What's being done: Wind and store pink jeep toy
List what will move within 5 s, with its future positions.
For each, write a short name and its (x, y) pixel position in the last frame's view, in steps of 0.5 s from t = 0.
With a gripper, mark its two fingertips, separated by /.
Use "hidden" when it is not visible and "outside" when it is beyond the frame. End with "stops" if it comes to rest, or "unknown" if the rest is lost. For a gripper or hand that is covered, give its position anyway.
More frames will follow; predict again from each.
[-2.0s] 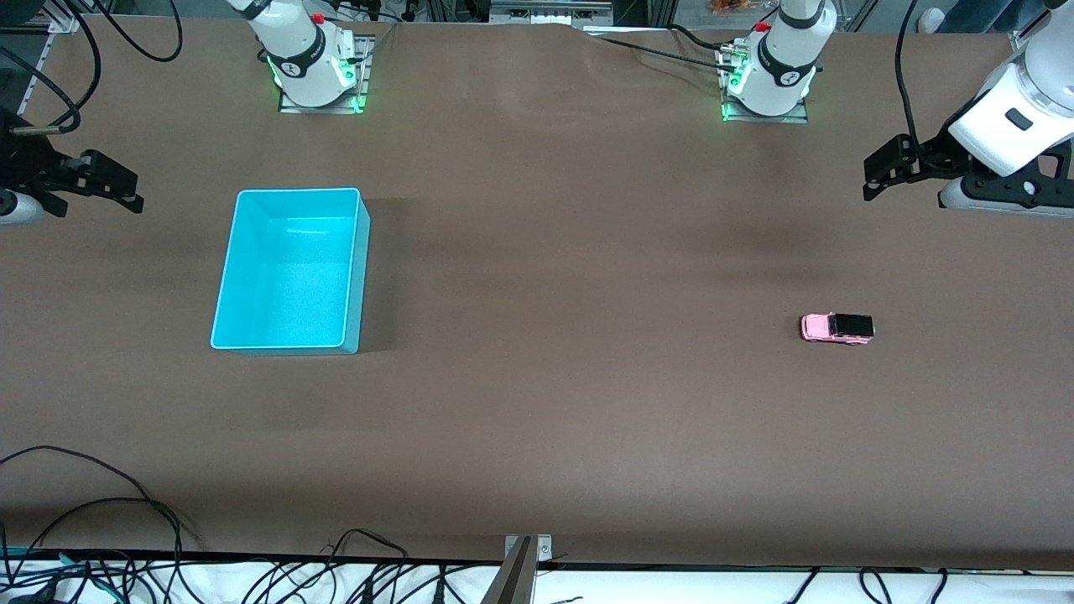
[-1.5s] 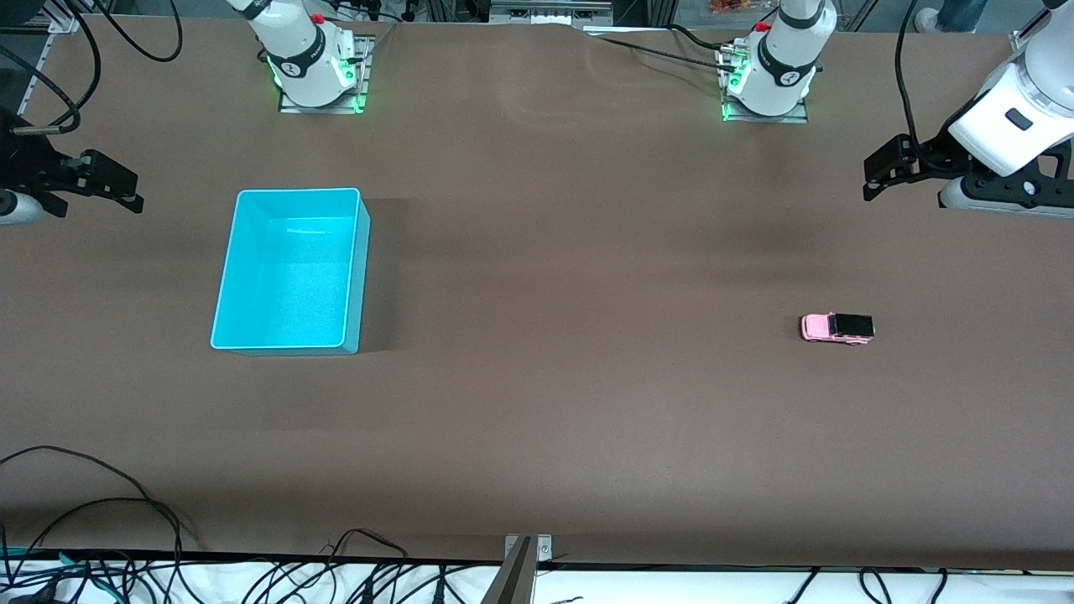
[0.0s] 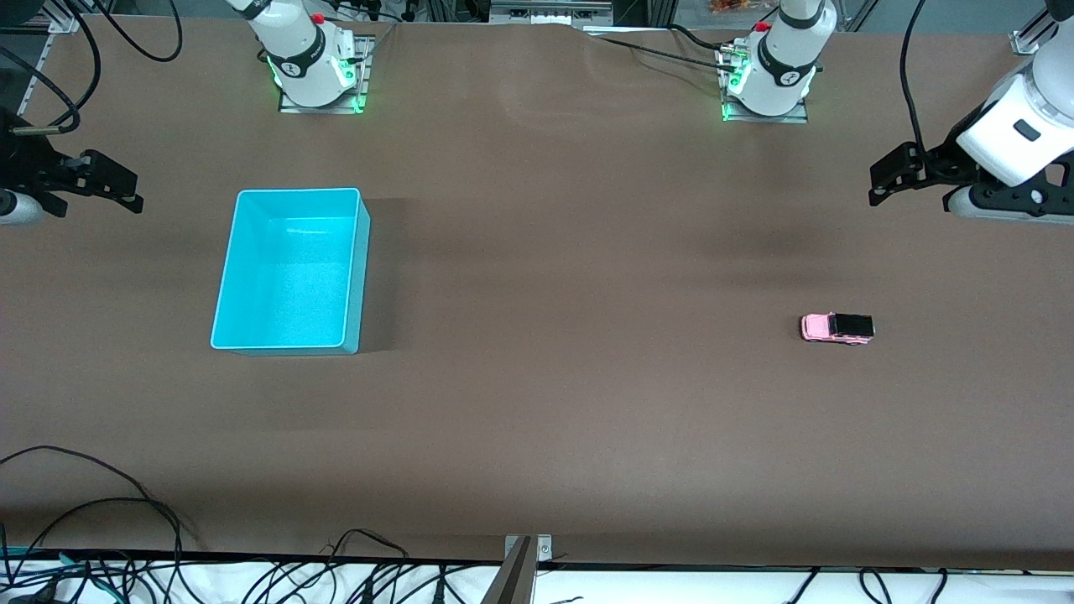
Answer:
pink toy jeep: (837, 329) (837, 329) (837, 329) (837, 329) (837, 329) (837, 329) (837, 329) (837, 329) (839, 335) (850, 335) (876, 333)
robot's left gripper: (873, 198)/(941, 203) (871, 219)/(939, 224) (894, 218)/(960, 243) (891, 254)/(936, 299) (883, 289)/(903, 339) (862, 300)/(871, 346) (854, 314)/(858, 355) (841, 318)/(843, 356) (843, 327)/(844, 349) (844, 324)/(846, 346) (873, 323)/(878, 346)

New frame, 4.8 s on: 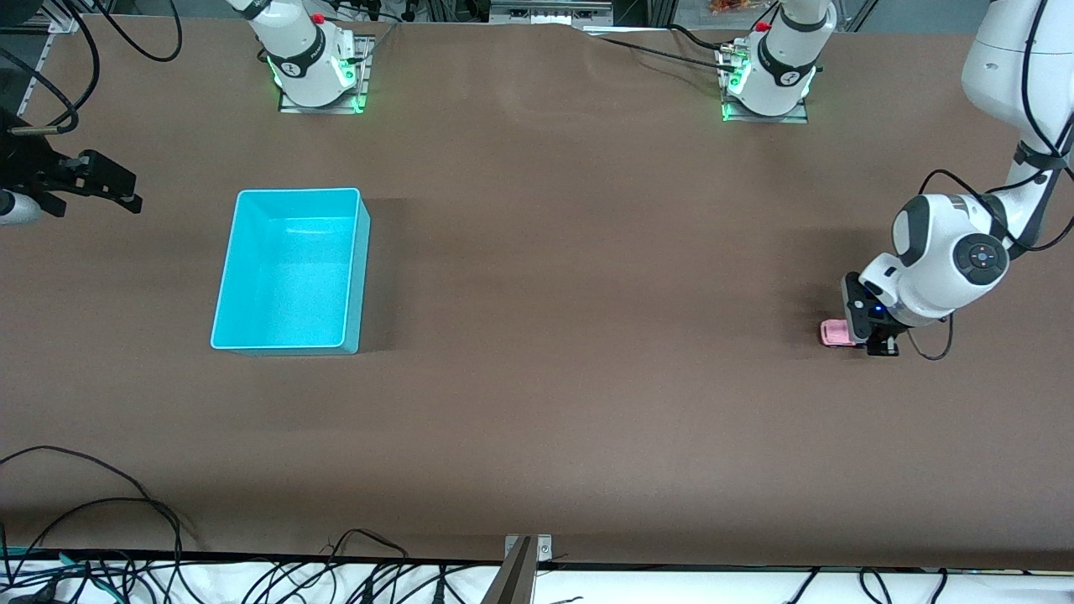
pink toy jeep: (857, 334) (906, 332) (945, 324) (950, 322) (943, 319) (900, 322) (798, 328) (668, 335) (515, 342) (404, 348) (379, 349)
robot's left gripper: (858, 324)/(862, 346) (908, 322)/(914, 344) (946, 315)/(953, 337) (952, 315)/(958, 337) (966, 291)/(973, 334) (977, 301)/(988, 347) (976, 311)/(994, 361) (960, 307)/(989, 359) (955, 304)/(998, 352) (945, 302)/(996, 348) (941, 295)/(996, 337)

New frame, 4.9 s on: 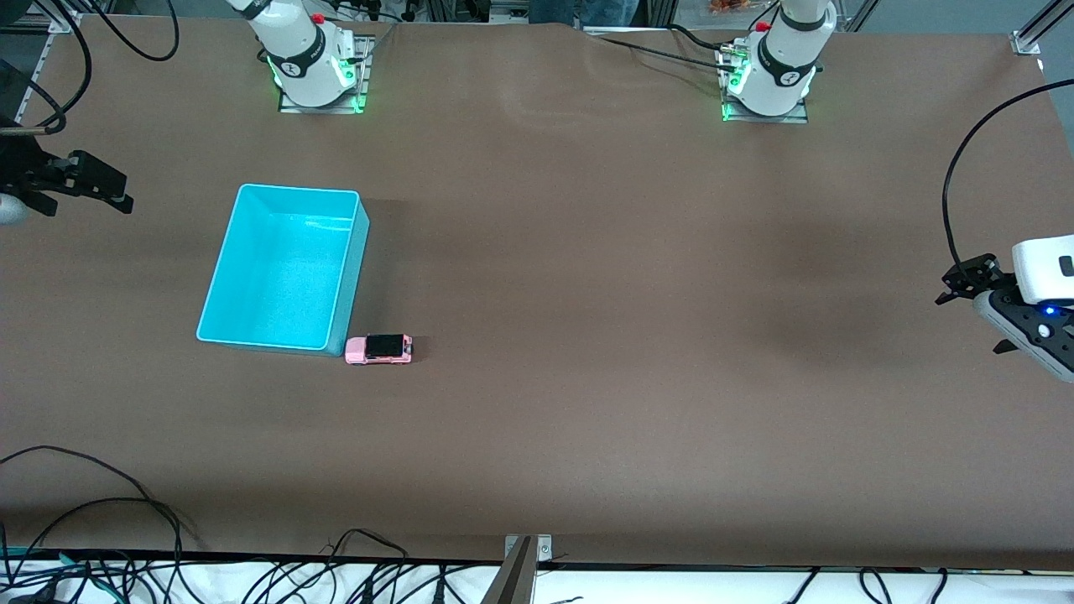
pink toy jeep: (379, 349) (379, 349) (379, 349) (379, 349) (379, 349) (379, 349) (379, 349) (377, 348) (347, 330) (282, 287) (259, 252)
robot's left gripper: (943, 299)/(996, 344) (907, 269)/(968, 299) (861, 244)/(925, 265) (864, 242)/(929, 261) (855, 189)/(922, 208) (857, 194)/(923, 212) (865, 200)/(932, 219) (865, 203)/(932, 222) (857, 209)/(923, 231) (869, 209)/(938, 229) (869, 208)/(937, 229)
robot's right gripper: (57, 209)/(127, 207) (87, 221)/(154, 216) (148, 273)/(207, 240) (237, 310)/(270, 262) (342, 351)/(356, 304) (367, 367)/(375, 322) (375, 370)/(380, 334) (376, 367)/(379, 343) (354, 348)/(357, 322) (255, 293)/(264, 264) (253, 263)/(259, 236)

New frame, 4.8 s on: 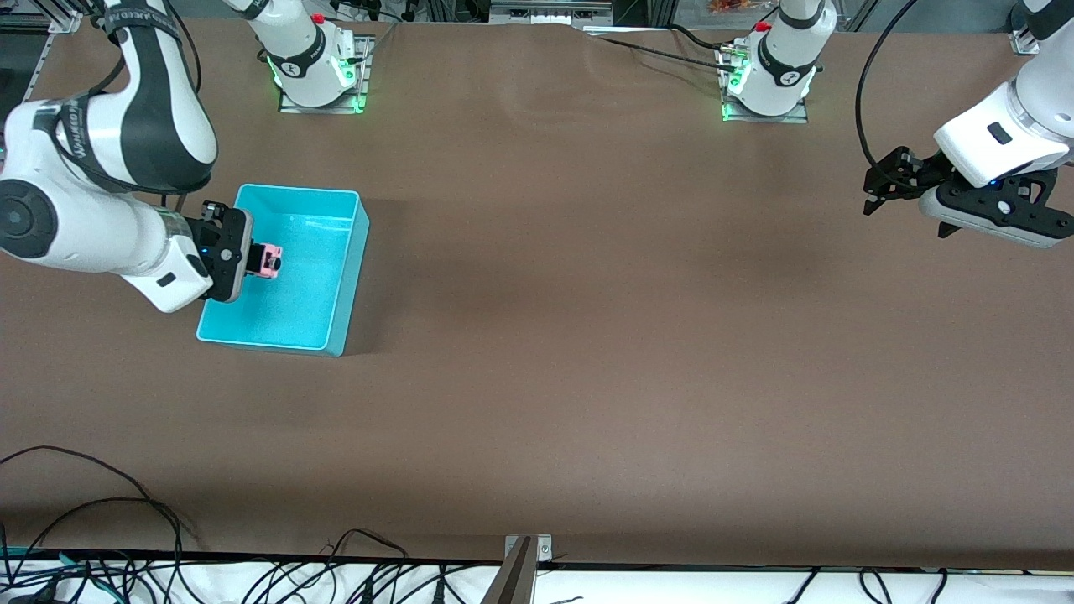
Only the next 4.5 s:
pink toy jeep: (248, 258) (277, 243) (294, 240) stops
robot's right gripper: (239, 271)/(245, 242) (275, 252)/(279, 228) (295, 250)/(297, 228) (294, 256)/(298, 223) (268, 281)/(278, 236) (183, 273)/(226, 229) (103, 230)/(167, 213) (56, 210)/(127, 207) (40, 193)/(112, 193) (44, 197)/(115, 197)

